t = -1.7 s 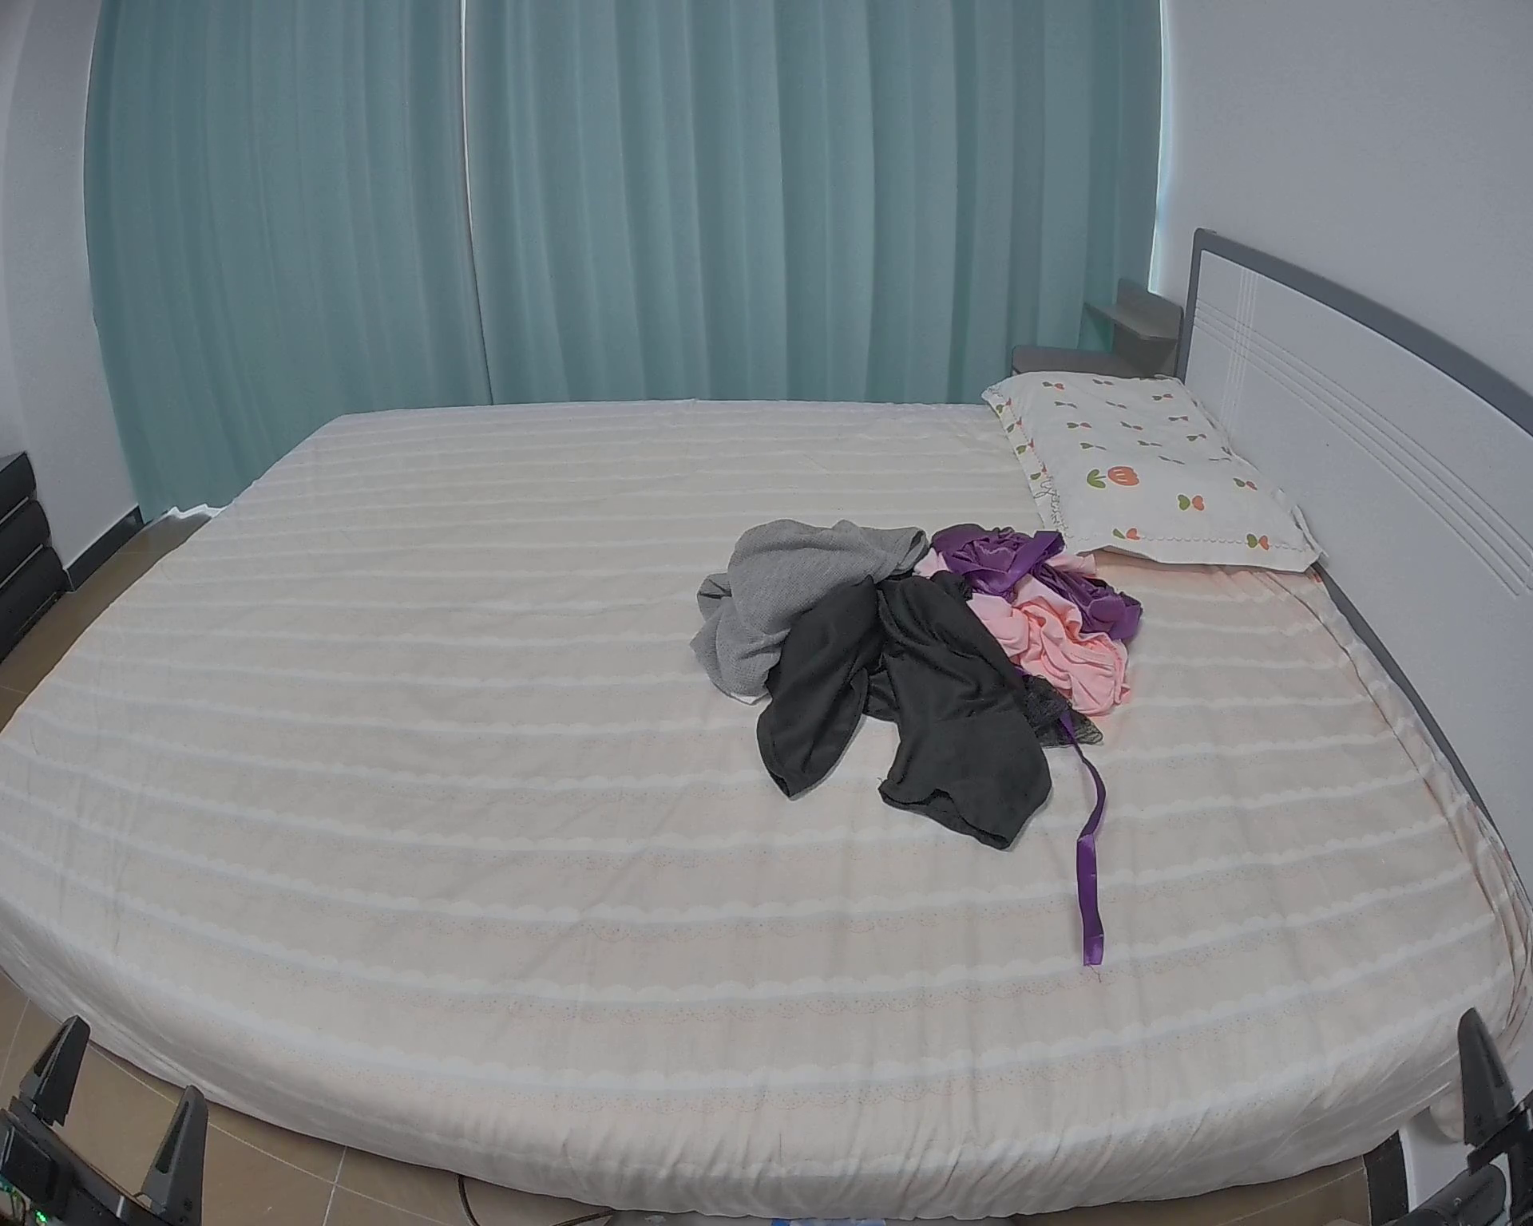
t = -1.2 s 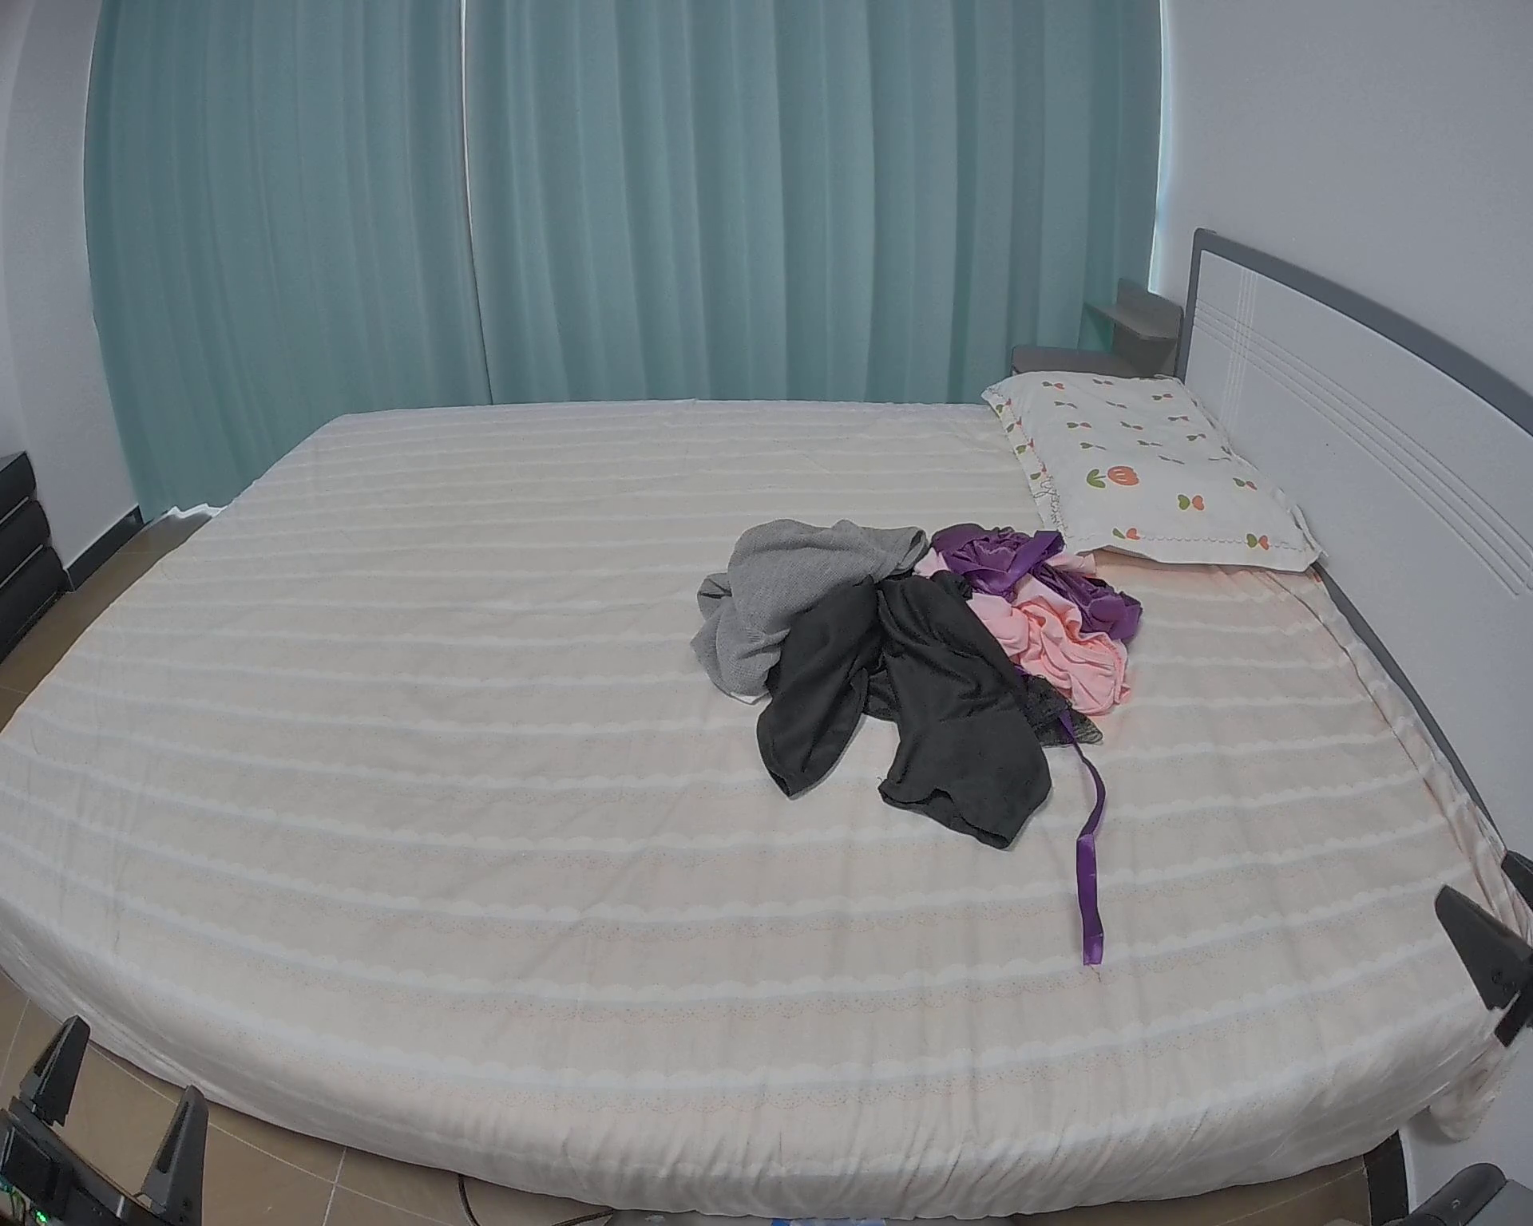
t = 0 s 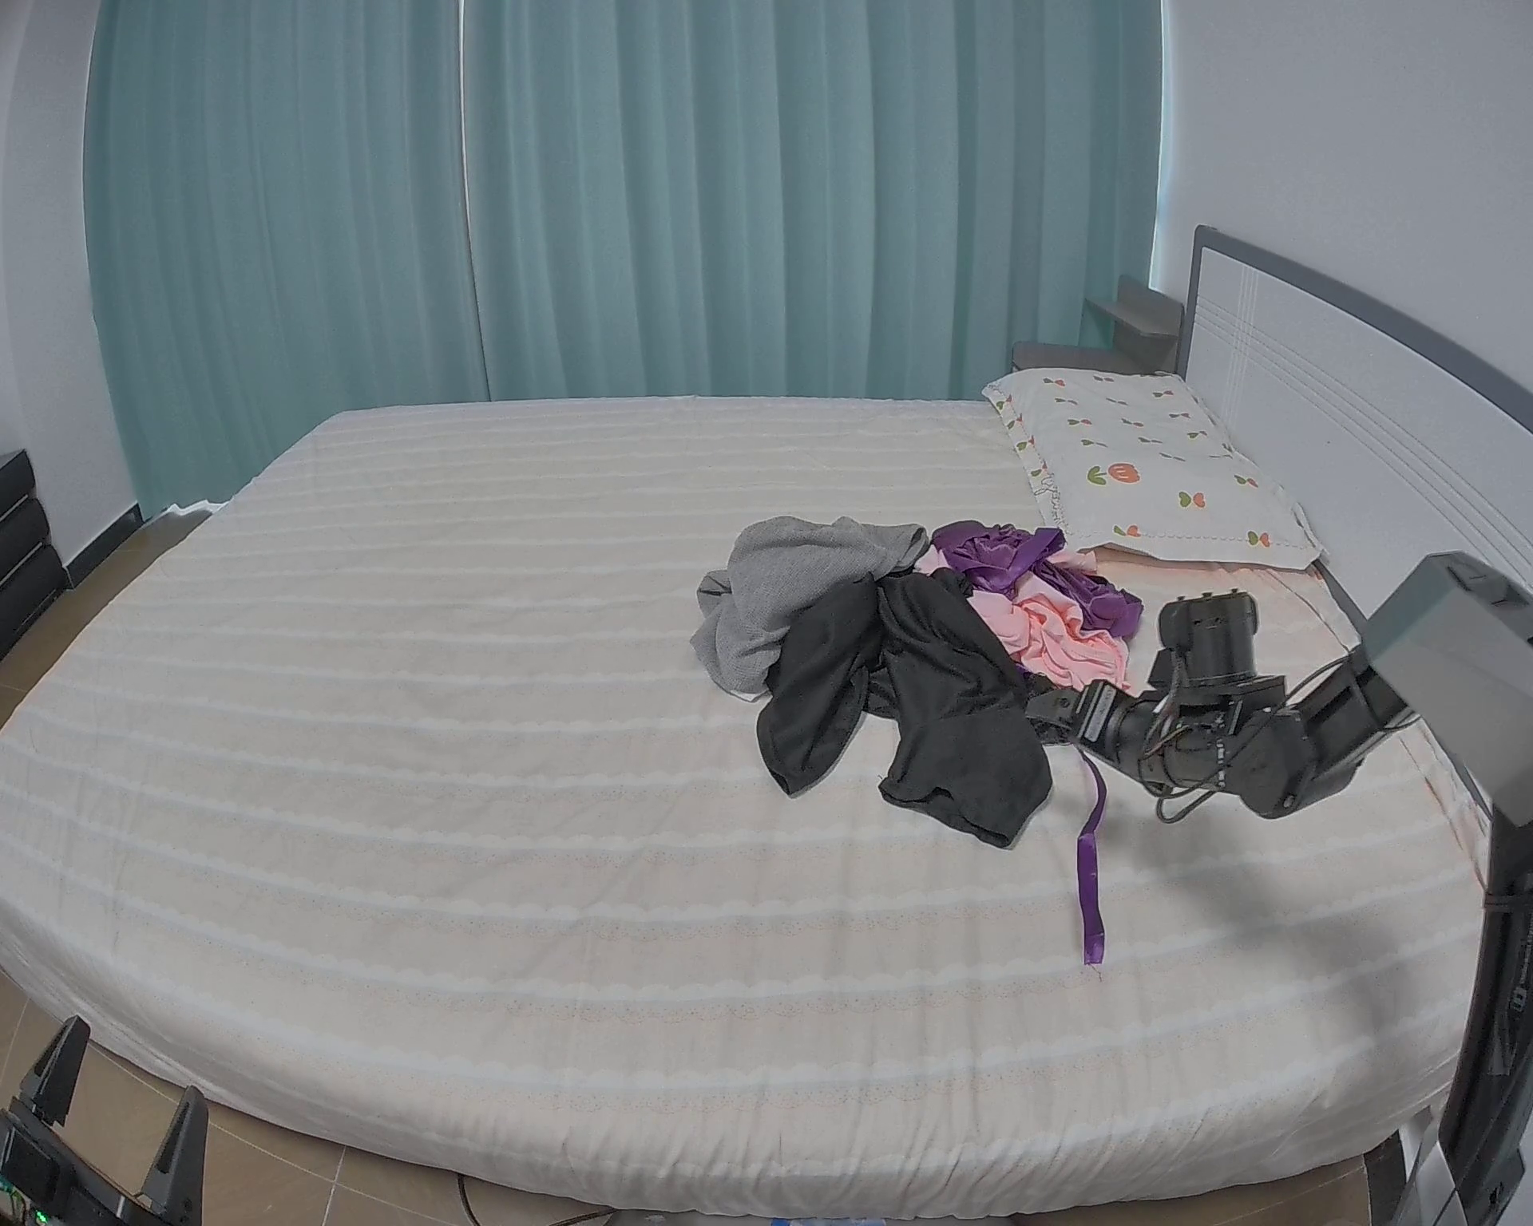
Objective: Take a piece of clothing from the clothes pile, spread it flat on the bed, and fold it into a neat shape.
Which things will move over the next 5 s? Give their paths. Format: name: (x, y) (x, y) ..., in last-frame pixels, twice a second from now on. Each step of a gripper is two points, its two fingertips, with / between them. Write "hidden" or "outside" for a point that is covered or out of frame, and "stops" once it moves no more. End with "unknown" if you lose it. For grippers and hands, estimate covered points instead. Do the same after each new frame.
black T-shirt: (915, 699) (915, 699) (915, 699) (928, 697) (960, 691) (992, 686) (1024, 666) (1036, 656) (1033, 658) (1043, 654) (1058, 648)
robot's left gripper: (87, 1024)/(197, 1092) (87, 1024)/(197, 1092) (87, 1024)/(197, 1092) (86, 1024)/(196, 1092) (86, 1023)/(197, 1092) (43, 979)/(148, 1053) (142, 875)/(248, 956) (412, 864)/(532, 916) (693, 883)/(818, 907) (781, 854)/(896, 844) (771, 825)/(877, 806)
robot's right gripper: (1035, 715)/(1113, 761) (974, 773)/(1050, 813) (954, 768)/(1014, 797) (977, 773)/(982, 776) (1017, 730)/(1021, 734) (1091, 519)/(1093, 526) (1133, 420)/(1134, 428) (1134, 405)/(1135, 414) (1126, 409)/(1127, 417) (1123, 397)/(1124, 406) (1164, 345)/(1163, 355)

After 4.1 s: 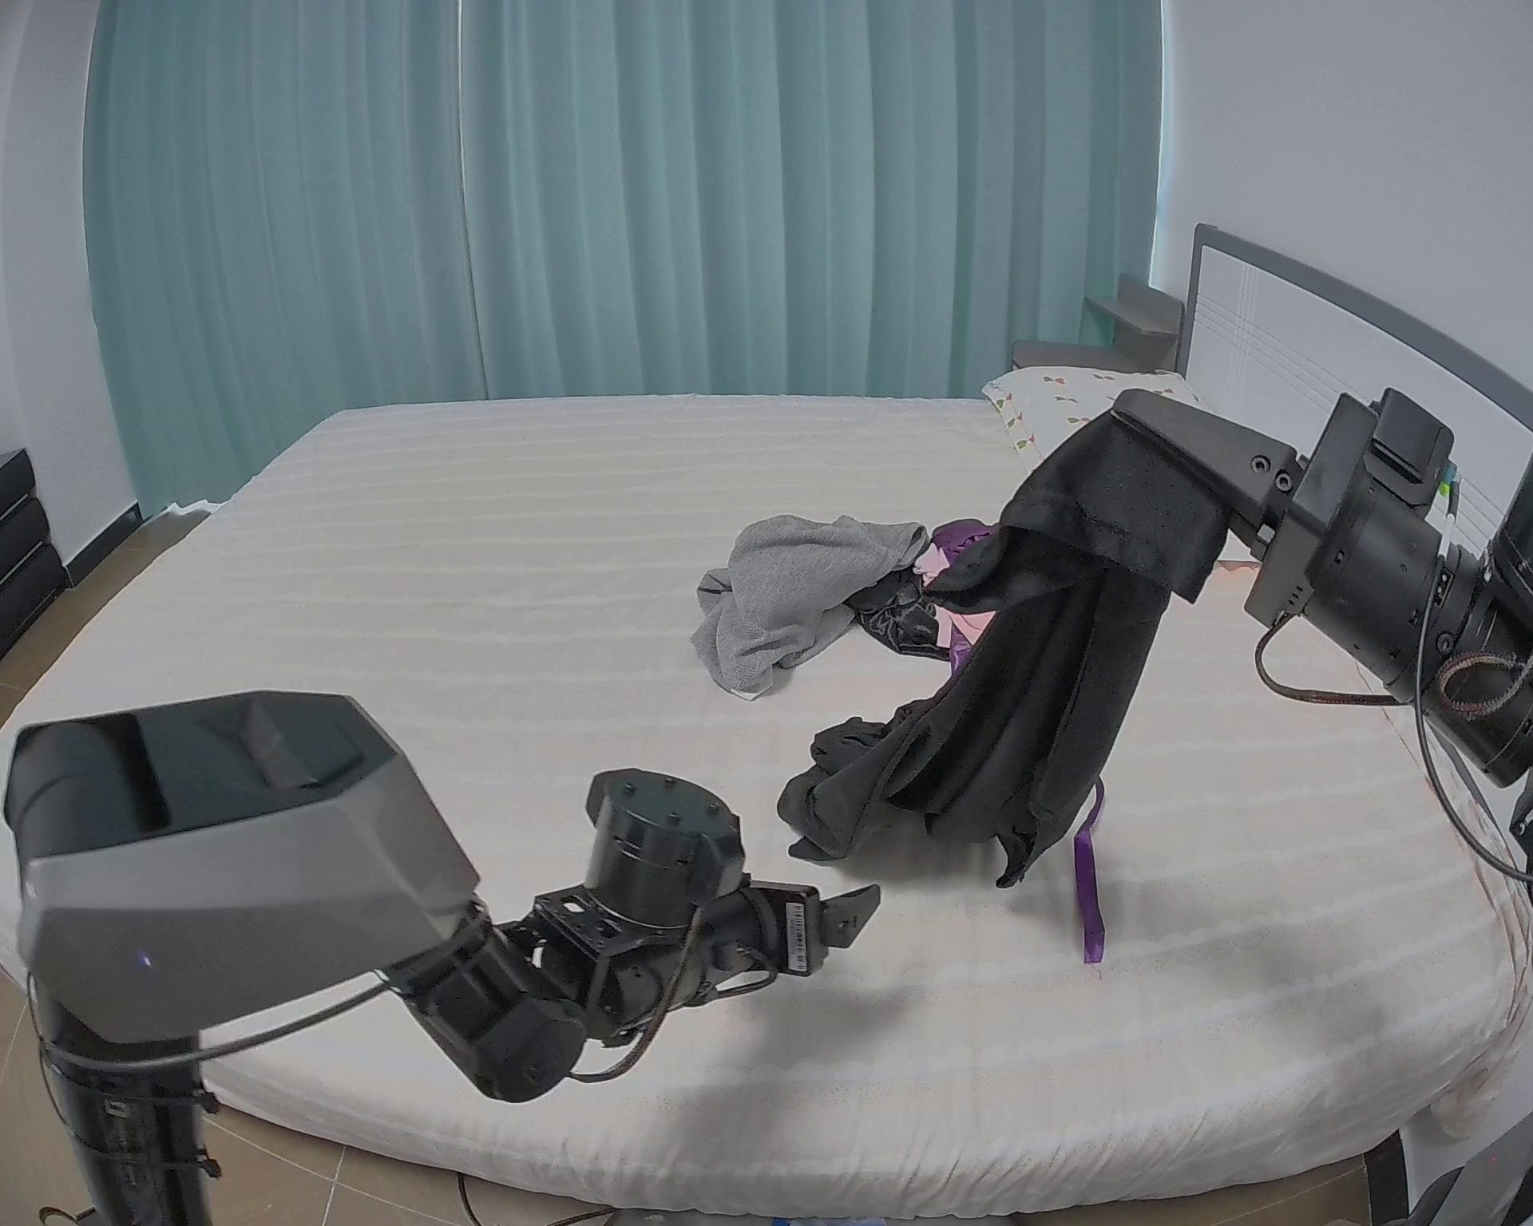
black T-shirt: (1032, 658) (1047, 652) (1060, 652) (1036, 731) (1009, 734) (966, 751) (917, 790) (872, 826) stops
robot's left gripper: (742, 881)/(866, 892) (774, 837)/(887, 822) (781, 817)/(858, 802) (766, 823)/(773, 822) (689, 703)/(696, 699) (632, 695)/(639, 690) (629, 816)/(636, 812) (629, 821)/(636, 817) (632, 817)/(639, 812) (628, 810)/(635, 805) (624, 804)/(630, 799)
robot's right gripper: (1121, 410)/(1122, 419) (1134, 383)/(1134, 393) (1172, 342)/(1172, 351) (1175, 405)/(1177, 413) (1135, 459)/(1137, 465) (1129, 589)/(1132, 595) (1083, 715)/(1086, 721) (1085, 737)/(1088, 743) (1080, 740)/(1083, 745) (1083, 734)/(1087, 740) (1088, 729)/(1091, 735)

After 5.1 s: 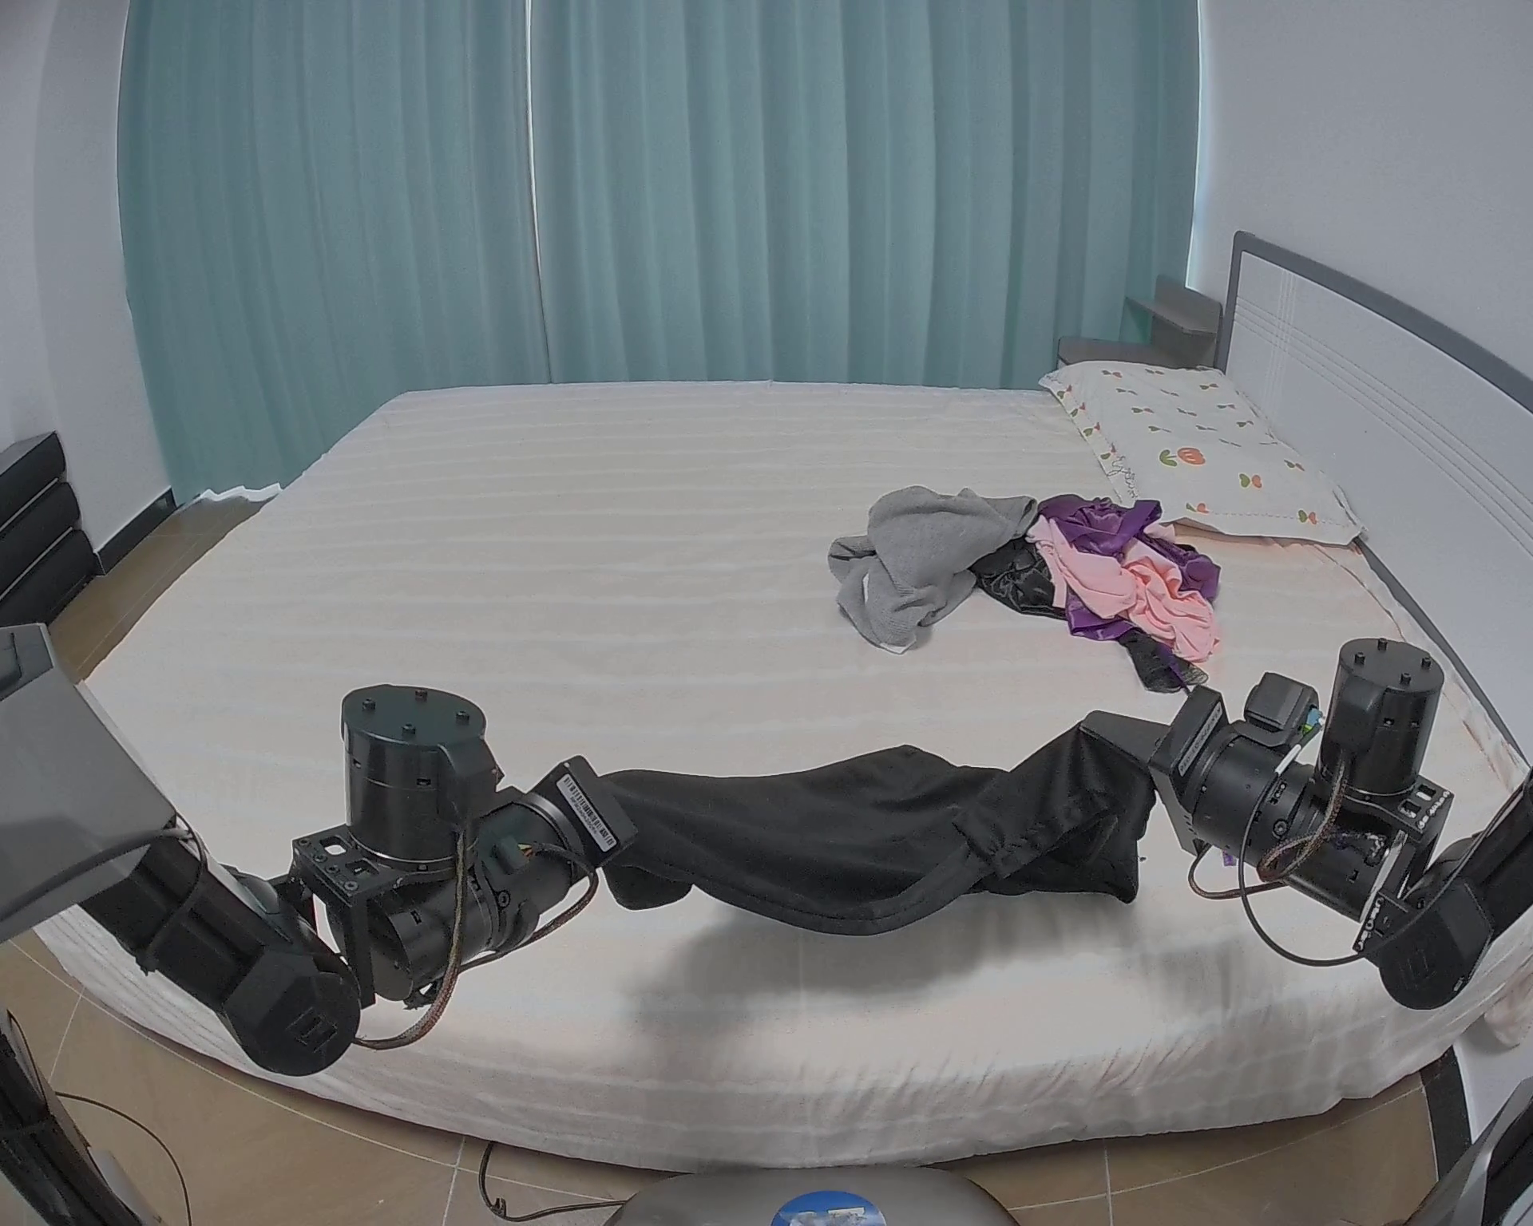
black T-shirt: (881, 833) (897, 837) (912, 841) (918, 848) (929, 838) (961, 744) (945, 701) (915, 762) (893, 851) (878, 905) (870, 927)
robot's left gripper: (623, 804)/(630, 799) (616, 807)/(623, 802) (608, 803)/(614, 798) (602, 817)/(608, 813) (589, 829)/(596, 824) (540, 745)/(547, 740) (544, 542)/(551, 535) (590, 570)/(597, 564) (630, 648)/(636, 643) (649, 748)/(664, 737) (584, 852)/(666, 795)
robot's right gripper: (1089, 727)/(1092, 733) (1099, 707)/(1102, 713) (1093, 703)/(1096, 709) (1109, 708)/(1112, 714) (1202, 717)/(1203, 721) (1373, 513)/(1372, 520) (1316, 337)/(1318, 345) (1174, 403)/(1177, 410) (1092, 513)/(1096, 518) (1038, 630)/(1060, 648) (1037, 684)/(1103, 735)

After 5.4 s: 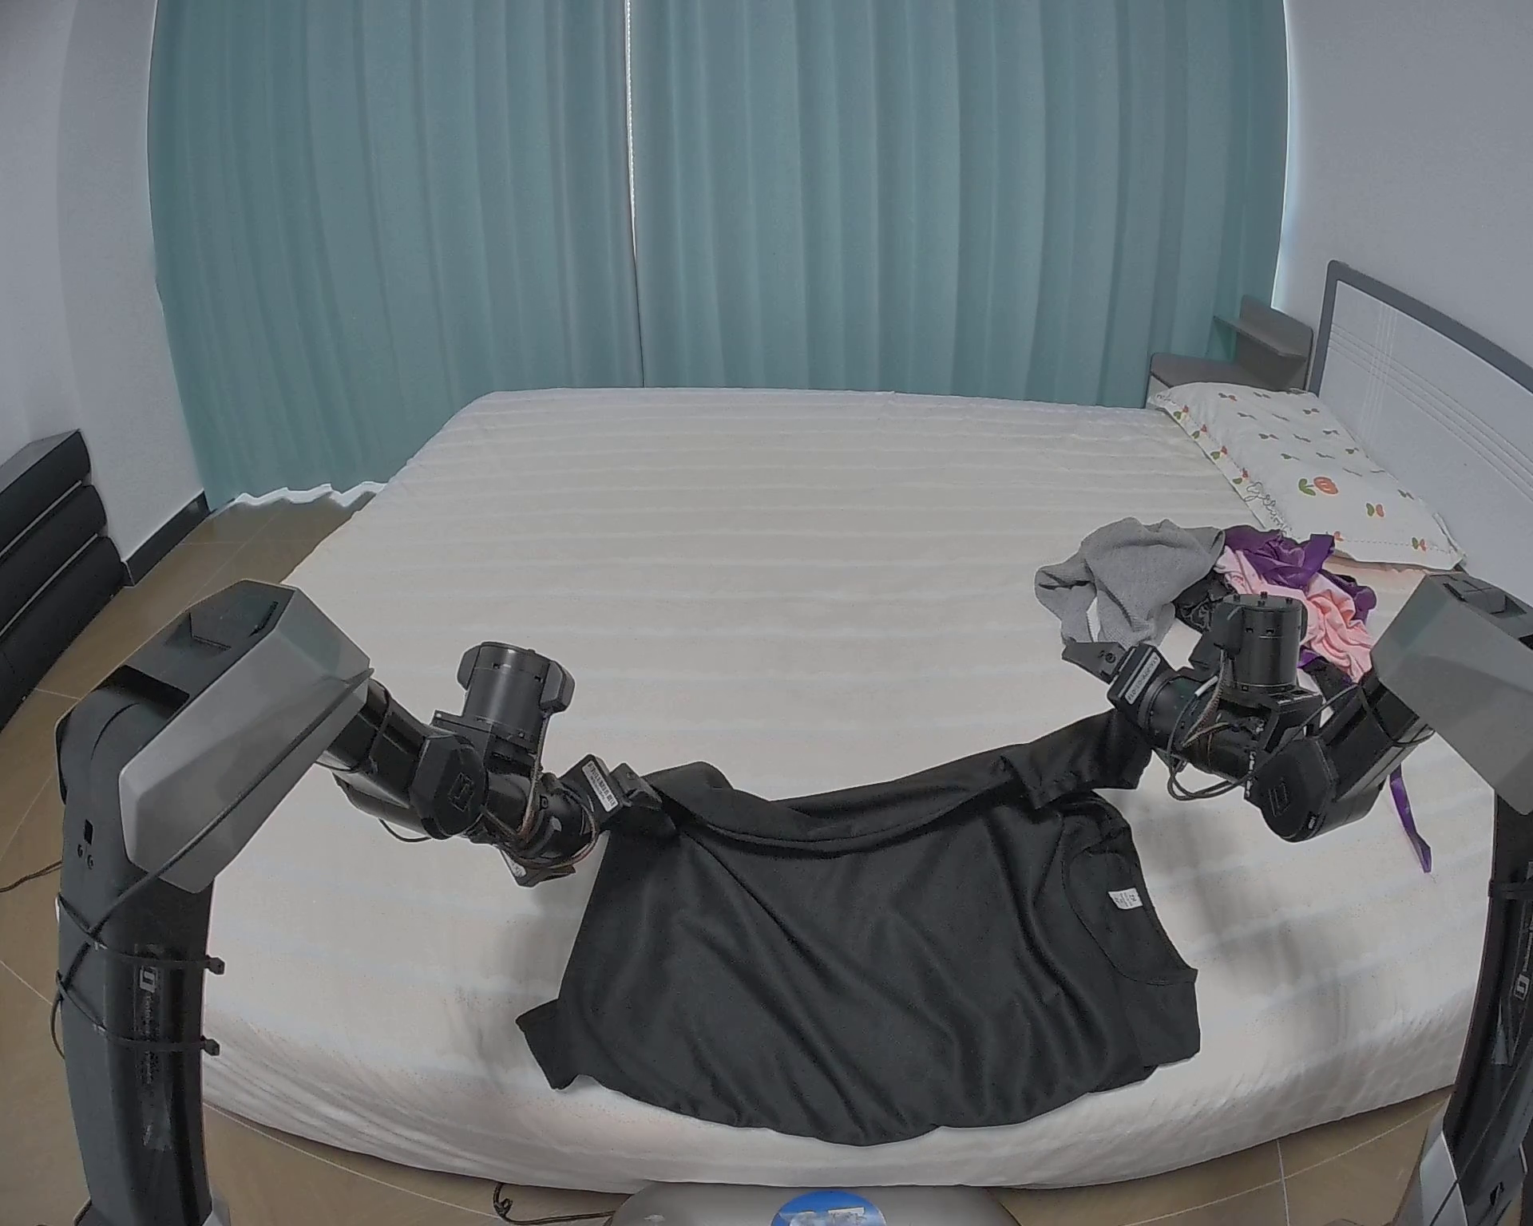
black T-shirt: (867, 936) (867, 941) (864, 941) (857, 941) (831, 958) (831, 989) (835, 985) (850, 970) stops
robot's left gripper: (569, 867)/(651, 804) (538, 873)/(611, 802) (527, 900)/(594, 818) (530, 908)/(598, 825) (528, 908)/(594, 823) (530, 899)/(591, 811) (531, 900)/(593, 812) (534, 876)/(594, 788) (549, 844)/(616, 767) (574, 841)/(616, 805) (572, 763)/(576, 759)
robot's right gripper: (1071, 659)/(1127, 721) (1075, 744)/(1141, 791) (1112, 718)/(1170, 780) (1126, 740)/(1186, 800) (1057, 796)/(1125, 854) (977, 869)/(1058, 914) (973, 797)/(1052, 846) (995, 640)/(1061, 692) (1012, 704)/(1081, 747) (1029, 711)/(1099, 755) (1054, 718)/(1121, 763)

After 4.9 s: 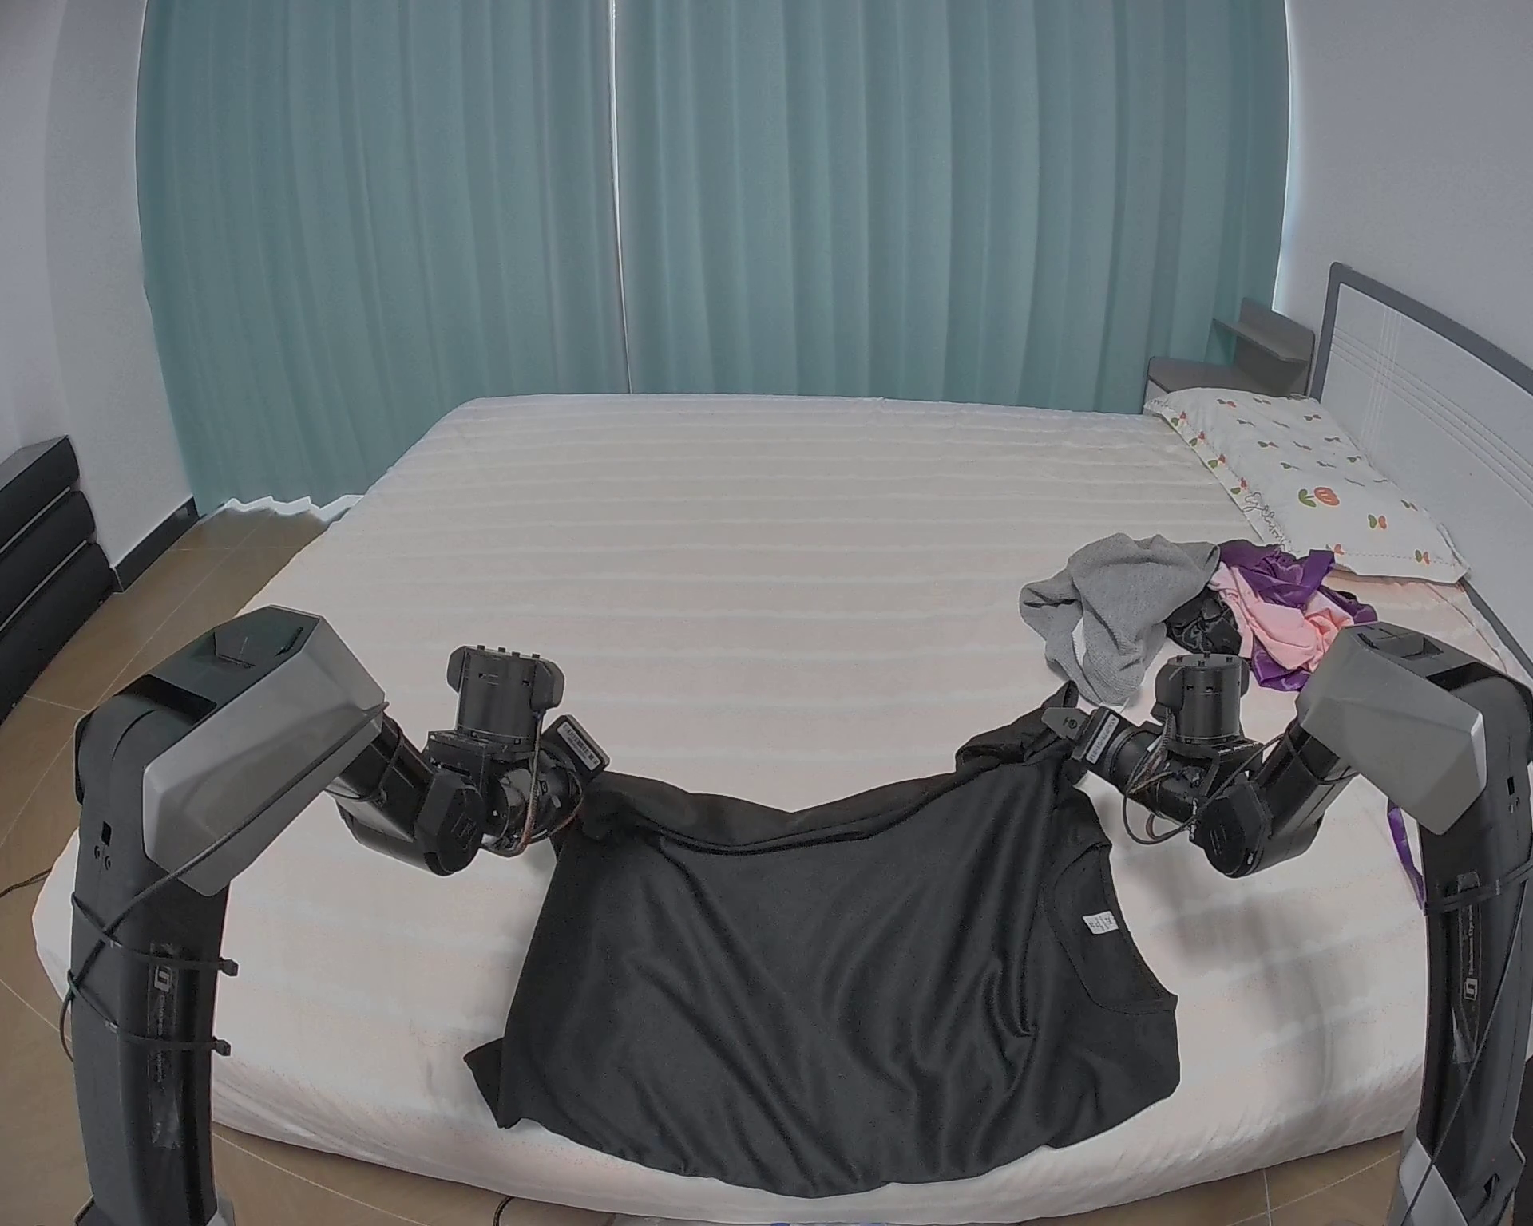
black T-shirt: (846, 965) (837, 955) (828, 922) (825, 911) (826, 917) (826, 917) (828, 896) (833, 869) stops
robot's left gripper: (574, 774)/(578, 770) (565, 746)/(570, 742) (536, 696)/(540, 691) (536, 709)/(545, 696) (499, 779)/(554, 705) (461, 888)/(525, 809) (460, 967)/(527, 888) (451, 974)/(520, 900) (462, 953)/(504, 909) (470, 955)/(475, 951) (437, 978)/(442, 975)
robot's right gripper: (1053, 722)/(1121, 767) (1050, 744)/(1071, 758) (1098, 694)/(1101, 697) (1091, 692)/(1108, 708) (1080, 718)/(1136, 774) (1120, 805)/(1176, 867) (1145, 857)/(1198, 916) (1141, 873)/(1193, 931) stops

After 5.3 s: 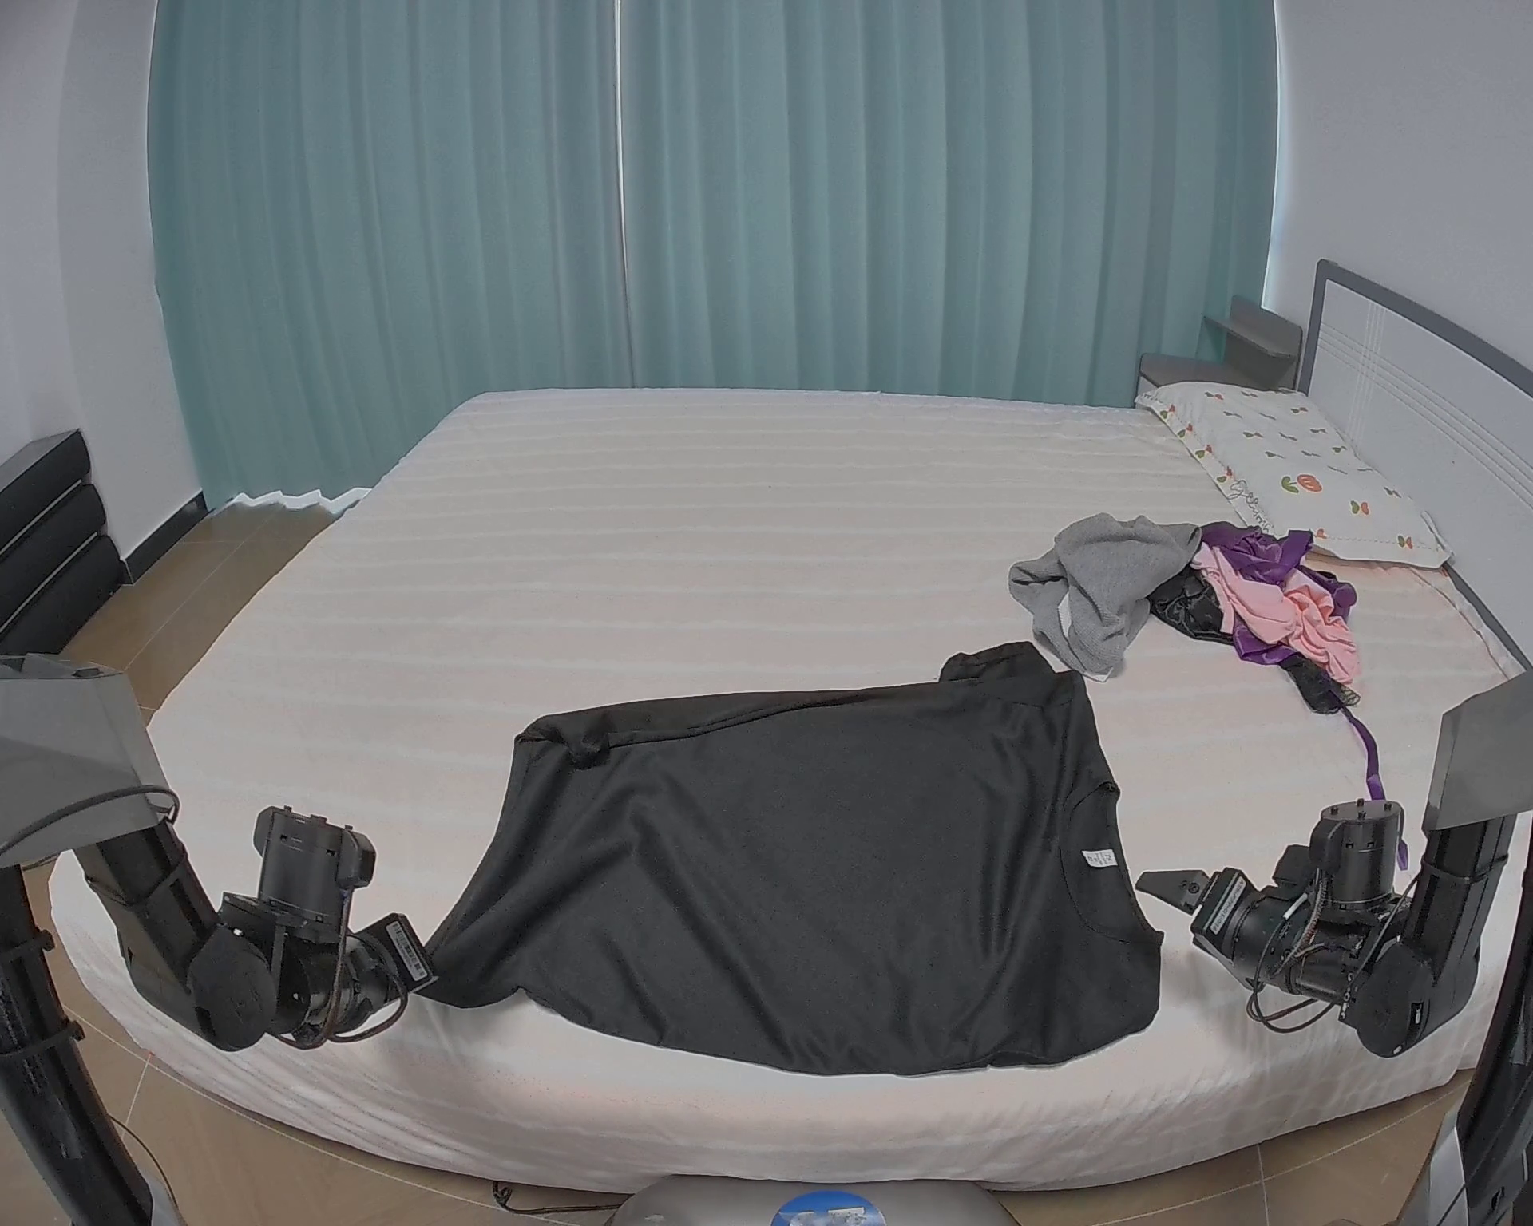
black T-shirt: (822, 872) (818, 869) (814, 867) (811, 843) (810, 829) (810, 829) (810, 829) (810, 829) (810, 833) (815, 849) (824, 869)
robot's left gripper: (401, 975)/(406, 972) (373, 946)/(378, 943) (378, 951)/(382, 948) (389, 936)/(393, 933) (394, 942)/(399, 939) (396, 946)/(400, 943) (394, 949)/(399, 946) (394, 949)/(399, 946) (394, 951)/(399, 948) (385, 953)/(390, 950) (375, 1013)/(380, 1011)
robot's right gripper: (1143, 885)/(1198, 940) (1122, 916)/(1177, 967) (1138, 912)/(1142, 915) (1129, 795)/(1132, 798) (1083, 733)/(1097, 745) (1070, 757)/(1127, 807) (1037, 844)/(1097, 887) (973, 878)/(1039, 914) (1034, 897)/(1038, 900) (1133, 925)/(1136, 928) (1212, 999)/(1216, 1001)

